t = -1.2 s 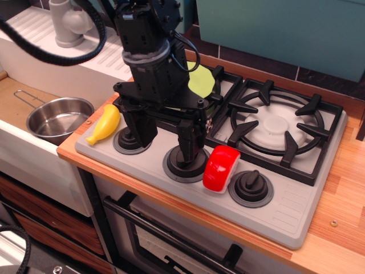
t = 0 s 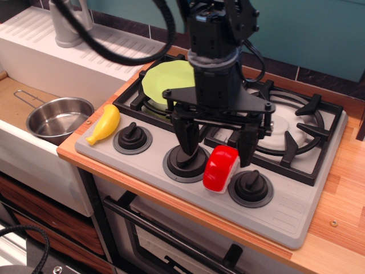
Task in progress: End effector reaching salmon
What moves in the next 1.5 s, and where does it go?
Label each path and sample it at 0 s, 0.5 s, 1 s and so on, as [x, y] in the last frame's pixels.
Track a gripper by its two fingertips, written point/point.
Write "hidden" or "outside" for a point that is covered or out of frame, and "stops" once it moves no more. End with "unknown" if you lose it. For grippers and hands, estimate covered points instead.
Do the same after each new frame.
black robot gripper: [190, 154]/[245, 166] [200, 158]/[253, 169] [195, 163]/[246, 176] [189, 169]/[240, 182]

